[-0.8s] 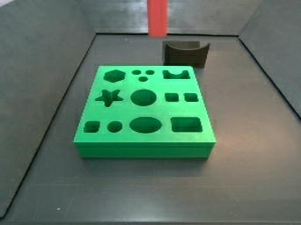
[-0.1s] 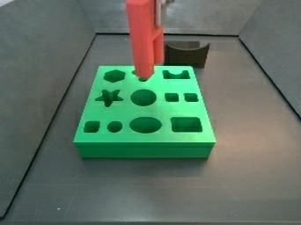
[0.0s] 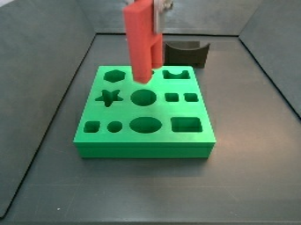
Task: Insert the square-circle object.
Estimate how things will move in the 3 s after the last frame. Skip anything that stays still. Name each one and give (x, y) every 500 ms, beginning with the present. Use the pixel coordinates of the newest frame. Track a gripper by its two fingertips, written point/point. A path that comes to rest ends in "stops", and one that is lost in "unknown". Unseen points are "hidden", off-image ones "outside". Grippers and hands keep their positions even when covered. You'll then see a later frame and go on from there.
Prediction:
red square-circle peg: (144, 38) (140, 60) (135, 75) (126, 82) (112, 90) (99, 99) (90, 109)
robot gripper: (158, 33)/(140, 28) (153, 59)/(140, 50) (145, 77)/(138, 65) (132, 85)/(130, 73) (116, 95)/(116, 83) (99, 106)/(102, 92) (89, 116)/(94, 102)

